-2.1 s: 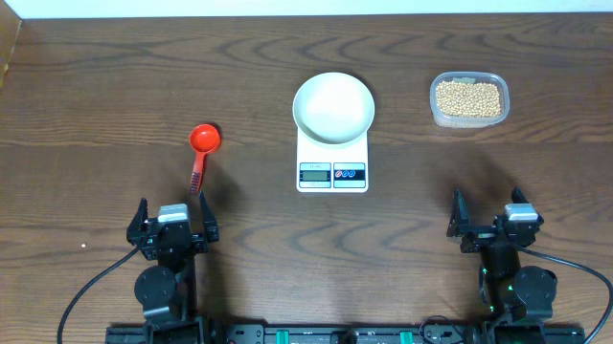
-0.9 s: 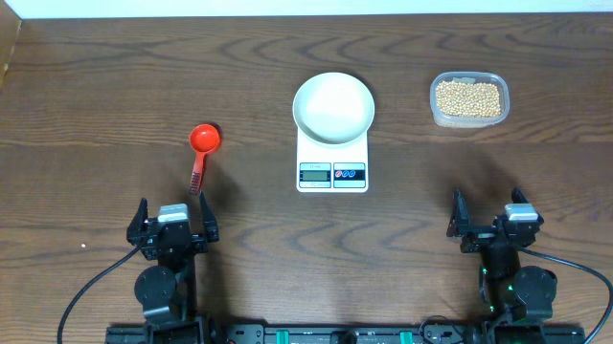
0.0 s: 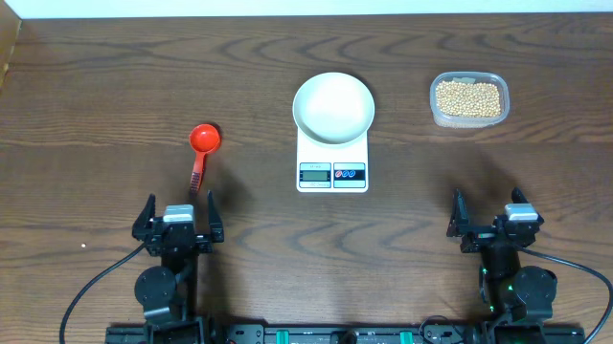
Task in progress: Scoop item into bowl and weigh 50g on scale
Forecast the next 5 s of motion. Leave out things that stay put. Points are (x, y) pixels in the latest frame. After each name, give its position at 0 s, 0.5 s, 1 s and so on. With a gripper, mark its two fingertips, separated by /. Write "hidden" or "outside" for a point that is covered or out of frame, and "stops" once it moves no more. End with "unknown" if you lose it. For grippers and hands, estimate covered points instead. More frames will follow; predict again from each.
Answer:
red measuring scoop: (202, 150) (202, 150) (202, 150) (202, 150) (202, 150) (201, 150) (200, 149) (195, 135) (193, 113) (219, 124) (262, 127)
robot's left gripper: (155, 197)/(207, 194) (163, 179)/(215, 182) (166, 133)/(216, 138) (168, 102)/(213, 104) (160, 99)/(206, 101) (166, 132)/(203, 130) (178, 145)/(199, 142) (189, 139)/(190, 139) (166, 106)/(167, 104) (207, 139)/(207, 138) (250, 133)/(250, 131)
robot's right gripper: (457, 193)/(511, 191) (457, 193)/(510, 191) (457, 193)/(510, 191) (457, 193)/(510, 191) (457, 193)/(510, 191) (457, 193)/(510, 191) (457, 193)/(510, 191) (457, 193)/(510, 191) (457, 193)/(510, 191) (456, 192)/(510, 190) (435, 195)/(481, 181)

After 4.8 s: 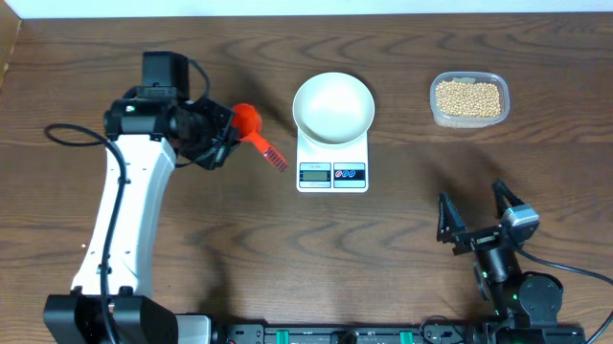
red measuring scoop: (254, 130) (279, 121) (294, 129) (319, 153) (319, 153) (320, 153) (320, 153) (320, 153) (320, 153) (330, 144) (365, 134)
robot's left gripper: (239, 138)/(240, 137) (264, 130)/(264, 128) (278, 139)/(279, 137) (298, 163)/(299, 161) (300, 163)/(300, 162) (301, 164)/(301, 162) (300, 165)/(301, 163) (300, 165)/(301, 163) (299, 170)/(302, 159) (297, 180)/(304, 153) (284, 169)/(305, 152)
robot's right gripper: (441, 194)/(491, 182) (426, 176)/(466, 159) (391, 157)/(407, 147) (359, 159)/(367, 160) (338, 168)/(346, 169) (336, 167)/(343, 168) (338, 166)/(342, 166) (335, 168)/(338, 169) (337, 168)/(337, 168) (346, 161)/(346, 161) (382, 149)/(382, 149)

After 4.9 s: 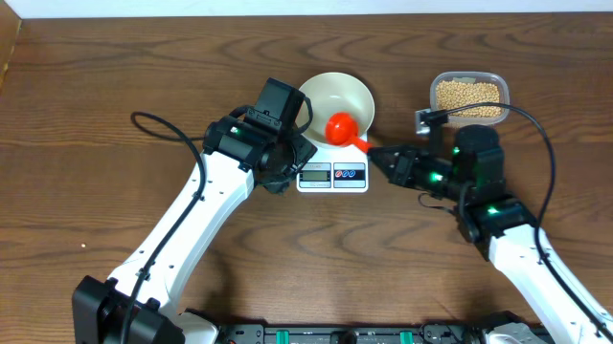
red measuring scoop: (349, 135) (432, 132) (473, 143) (480, 147) stops
robot's left gripper: (286, 174)/(304, 153) (288, 165)/(314, 160) (326, 182)/(338, 183) (344, 196)/(346, 197) (348, 185)/(350, 185) (342, 175)/(343, 175) (339, 168)/(341, 168) (342, 168)/(343, 168) (335, 164)/(337, 164) stops
robot's right gripper: (371, 152)/(371, 152) (450, 154)/(450, 154) (489, 170)/(489, 170) stops

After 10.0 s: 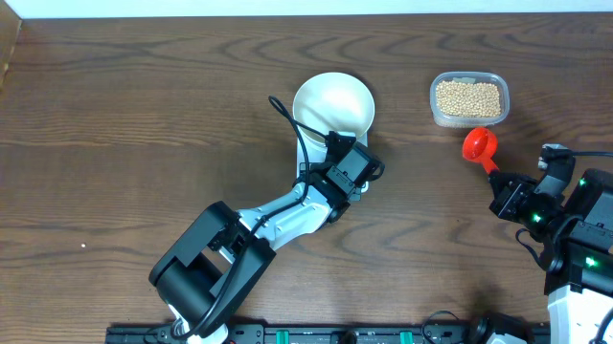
red measuring scoop: (483, 150) (483, 151) (483, 151) (483, 151) (483, 151) (483, 151) (483, 151) (483, 151) (483, 151) (484, 151) (492, 124)
robot's left gripper: (337, 171)/(338, 171) (337, 172)/(339, 172) (337, 174)/(338, 174) (338, 174)/(339, 174) (338, 172)/(339, 172) (336, 174)/(337, 174) (335, 173)/(336, 173) (335, 170)/(336, 170) (325, 188)/(326, 188) (308, 182)/(310, 183) (252, 158)/(254, 157)
robot's right gripper: (492, 174)/(492, 174) (493, 174)/(493, 174) (493, 174)/(493, 174) (493, 175)/(493, 175) (493, 175)/(493, 175) (493, 175)/(493, 175) (493, 175)/(493, 175) (493, 175)/(493, 175) (493, 175)/(493, 175) (493, 175)/(493, 175) (495, 161)/(495, 161)

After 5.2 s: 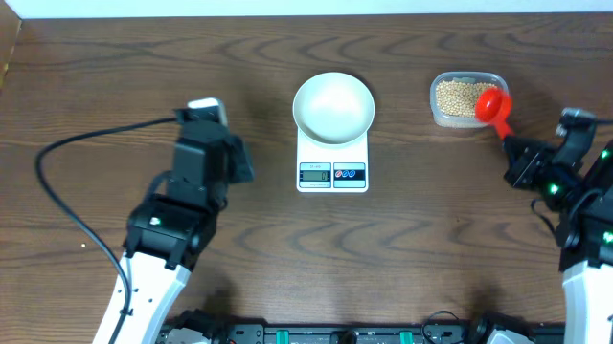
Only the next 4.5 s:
red measuring scoop: (496, 111) (517, 68) (527, 60) (529, 70) (526, 80) (524, 84) (522, 88) (522, 89) (522, 89) (529, 98)
robot's left gripper: (224, 139)/(226, 138) (194, 118)/(196, 117) (193, 78)/(195, 77) (233, 85)/(234, 85) (269, 147)/(277, 150) (270, 142)/(295, 163) (270, 135)/(298, 159) (271, 134)/(300, 157) (266, 130)/(305, 161) (266, 130)/(305, 161)
robot's right gripper: (507, 137)/(507, 137) (529, 91)/(529, 91) (541, 83)/(541, 83) (541, 90)/(541, 90) (539, 99)/(539, 99) (537, 106)/(537, 106) (537, 106)/(537, 106) (536, 107)/(536, 107) (536, 107)/(536, 107) (539, 112)/(539, 112)

